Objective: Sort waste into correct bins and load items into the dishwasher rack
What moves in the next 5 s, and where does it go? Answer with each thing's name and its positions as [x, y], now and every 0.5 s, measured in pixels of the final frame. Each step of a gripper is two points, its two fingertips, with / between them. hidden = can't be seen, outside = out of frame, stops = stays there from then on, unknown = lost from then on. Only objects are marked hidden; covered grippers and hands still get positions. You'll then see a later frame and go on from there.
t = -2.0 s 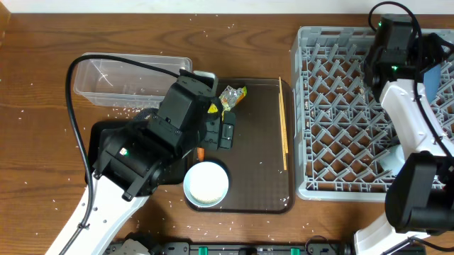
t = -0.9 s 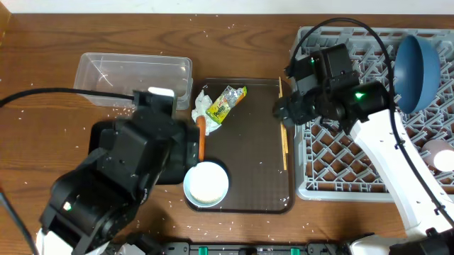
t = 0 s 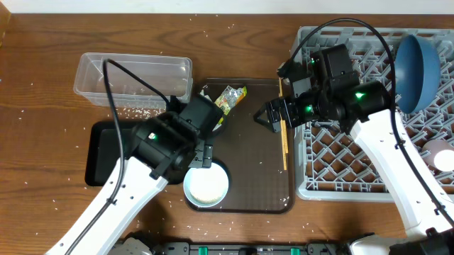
light blue bowl: [206, 184] [206, 184] [206, 184] [206, 184] [206, 184] [206, 185] [207, 186] [208, 186] [210, 180] [211, 176] hidden
left gripper: [207, 147]/[204, 167] [209, 149]/[206, 168] [209, 157]/[206, 176] [216, 168]/[212, 186] [224, 178]/[219, 197] [223, 184]/[227, 198] [222, 189]/[235, 198] [223, 188]/[235, 195] [226, 183]/[235, 188] [230, 178]/[235, 182] [231, 174]/[236, 177]
right gripper: [255, 118]/[274, 132] [255, 115]/[273, 130] [257, 119]/[274, 132] [261, 114]/[275, 126] [266, 108]/[277, 120] stops

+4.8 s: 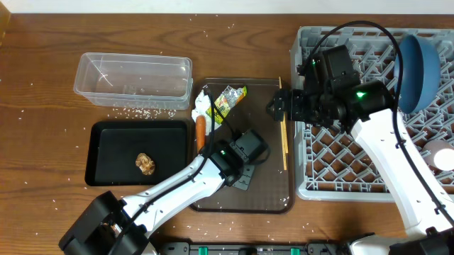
light blue bowl: hidden hidden [210, 161] [210, 154] [171, 143] [163, 140] [155, 136] [154, 135] [158, 137] [160, 137] [162, 137]
white rice: hidden hidden [210, 164] hidden [171, 147] [160, 147] [152, 150] [156, 157] stops
left gripper: [231, 174]/[236, 178] [230, 173]/[235, 176] [229, 170]/[234, 173] [230, 162]/[235, 165] [192, 137]/[194, 143] [174, 129]/[177, 134] [158, 127]/[161, 131] [155, 127]/[157, 130] [159, 130]/[161, 133] [161, 131]/[163, 134] [162, 131]/[165, 135]

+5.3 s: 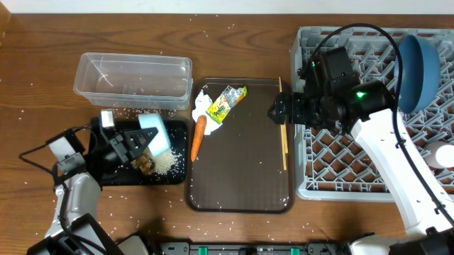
light blue bowl: [154, 135] [161, 136] [181, 132] [209, 156] hidden [226, 157] [225, 157] [225, 158] [229, 158] [239, 154] [244, 156]
left gripper: [156, 128]/[158, 132] [162, 127]/[164, 131] [187, 127]/[189, 132] [220, 156]/[224, 161] [233, 164]/[237, 170] [239, 164]/[244, 169] [240, 168]/[245, 172] [240, 169]/[245, 174] [244, 169]/[249, 173] [252, 163]/[260, 170] [245, 157]/[250, 168]
right gripper: [268, 113]/[278, 125] [269, 114]/[279, 125] [275, 113]/[285, 125] [292, 104]/[304, 117] [292, 105]/[306, 117] [292, 105]/[305, 117] [292, 105]/[305, 117] [292, 106]/[305, 117] [292, 107]/[305, 119] stops

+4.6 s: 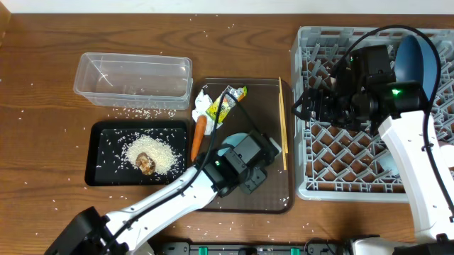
light blue bowl: [240, 154] [245, 156] [251, 158] [255, 160] [255, 160] [250, 157] [240, 151] [228, 140] [233, 138] [244, 137] hidden
left gripper: [252, 163]/[260, 171] [243, 156]/[248, 167] [234, 149]/[236, 164] [229, 145]/[226, 161] [238, 154]/[230, 158] [236, 154]/[227, 154] [225, 148]/[218, 148] [212, 141]/[206, 141] [217, 140]/[211, 139] [227, 134]/[223, 142] [230, 123]/[228, 140]
right gripper: [292, 109]/[305, 120] [293, 110]/[306, 121] [293, 111]/[306, 122] [293, 112]/[307, 123] [294, 112]/[307, 123] [294, 113]/[307, 124] [288, 115]/[302, 127] [263, 122]/[272, 135] [248, 132]/[255, 143] [253, 128]/[258, 136] [297, 128]/[301, 135]

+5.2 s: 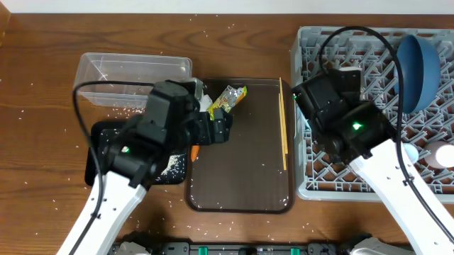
light blue bowl: hidden hidden hidden [375, 72] [368, 74] [362, 76] [351, 86] [339, 94] hidden hidden hidden
right gripper: [323, 129]/[328, 135] [346, 110]/[350, 115] [368, 90]/[371, 95] [390, 71]/[392, 76] [384, 74]/[386, 79] [378, 76]/[379, 81] [365, 83]/[366, 89] [353, 91]/[358, 101] [312, 99]/[316, 116] [281, 100]/[283, 123] [280, 102]/[283, 125]

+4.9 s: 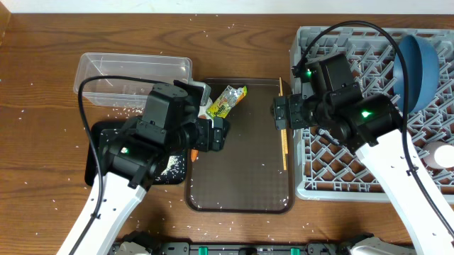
yellow foil wrapper: [226, 103] [226, 103] [226, 103] [226, 103] [226, 106] [180, 89] [166, 89] [163, 91] stops
left gripper: [226, 125]/[221, 146] [231, 113]/[227, 133] [229, 108]/[233, 124] [227, 102]/[240, 114] [230, 103]/[235, 108] [183, 85]/[188, 88] [169, 82]/[184, 86] [184, 93]/[204, 101] [208, 109]/[224, 120] [211, 112]/[216, 117] [219, 108]/[224, 112]
right gripper: [274, 103]/[277, 126] [305, 98]/[309, 122] [310, 102]/[314, 128] [315, 107]/[320, 133] [314, 114]/[319, 140] stops

